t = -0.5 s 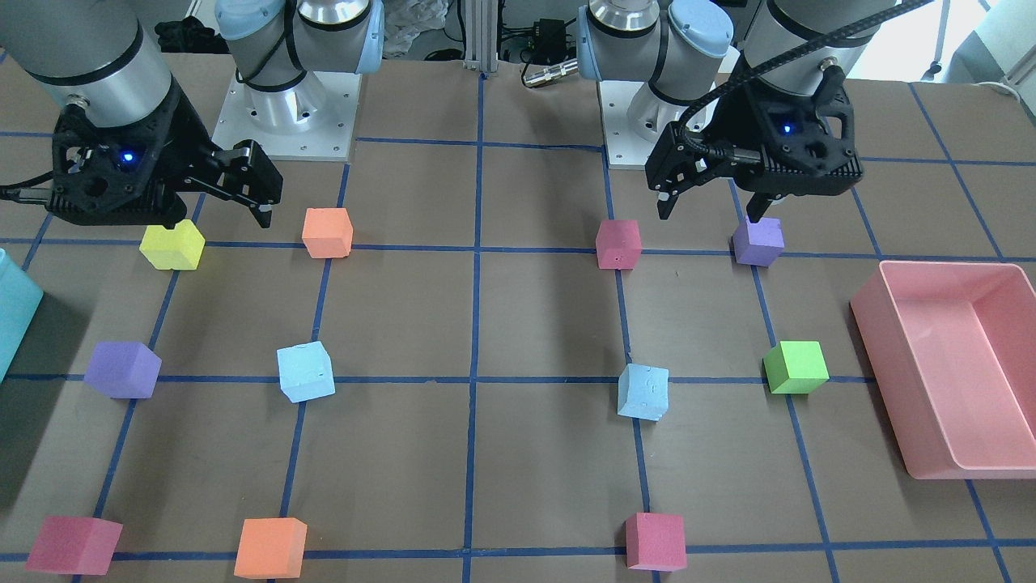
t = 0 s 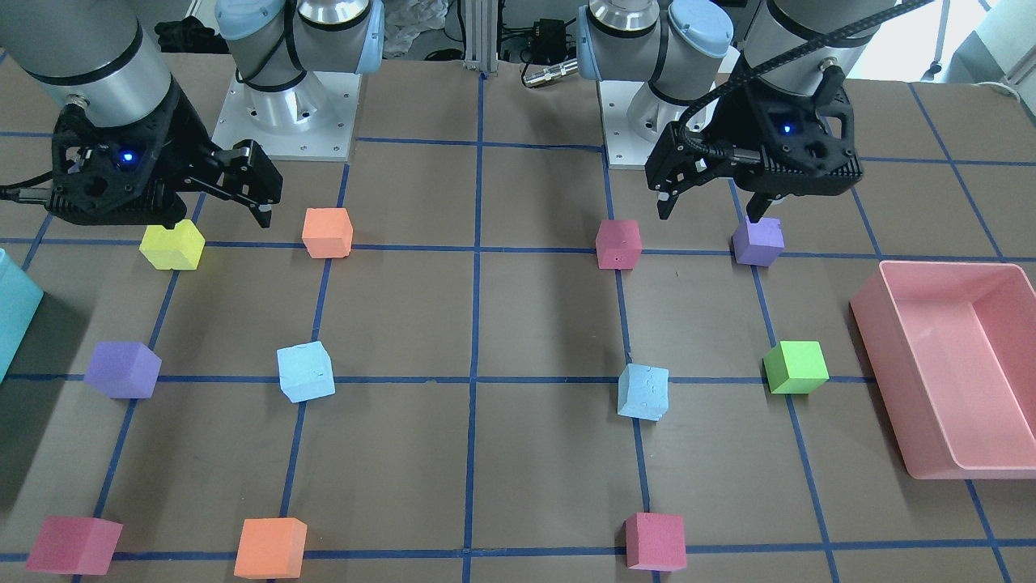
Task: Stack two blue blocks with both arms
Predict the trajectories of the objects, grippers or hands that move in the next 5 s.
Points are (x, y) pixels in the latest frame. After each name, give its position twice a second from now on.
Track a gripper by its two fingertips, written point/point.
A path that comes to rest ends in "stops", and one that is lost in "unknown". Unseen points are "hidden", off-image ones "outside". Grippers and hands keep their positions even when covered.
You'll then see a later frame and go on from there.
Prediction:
light blue block: (304, 371) (304, 371) (304, 371) (304, 371) (304, 371) (304, 371) (304, 371) (327, 385) (375, 412) (421, 421) (467, 429)
robot's left gripper: (745, 218)/(664, 215) (745, 218)/(664, 215) (745, 218)/(664, 215) (745, 218)/(664, 215) (745, 219)/(664, 215) (744, 220)/(664, 217) (746, 220)/(665, 217) (737, 221)/(659, 219) (719, 281)/(647, 279) (695, 341)/(629, 337) (684, 371)/(623, 365)
robot's right gripper: (264, 221)/(177, 221) (266, 228)/(179, 230) (266, 267)/(185, 268) (289, 342)/(214, 345) (326, 362)/(262, 368) (336, 361)/(276, 368) (335, 375)/(281, 383) (323, 386)/(284, 391) (404, 426)/(363, 425) (475, 447)/(436, 443) (491, 438)/(454, 435)

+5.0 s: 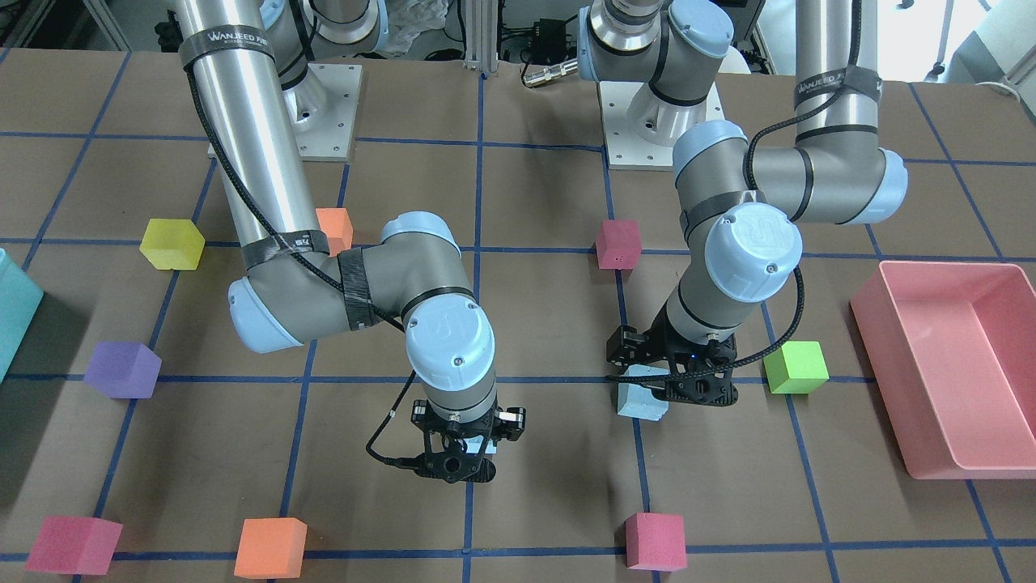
light blue block: (643, 392) (643, 395) (643, 399) (620, 414) (579, 439) (513, 424) (477, 416) (468, 416) stops
robot's left gripper: (684, 373)/(622, 367) (676, 392)/(617, 385) (664, 389)/(619, 384) (666, 414)/(632, 412) (607, 430)/(572, 426) (527, 406)/(492, 401) (496, 410)/(461, 407) (489, 409)/(454, 406) (501, 409)/(442, 405) (538, 398)/(465, 392) (670, 341)/(585, 330)
robot's right gripper: (491, 438)/(453, 435) (498, 436)/(436, 430) (427, 423)/(358, 417) (329, 335)/(250, 329) (279, 253)/(197, 248) (260, 237)/(175, 231) (261, 214)/(175, 208) (264, 206)/(178, 200) stops

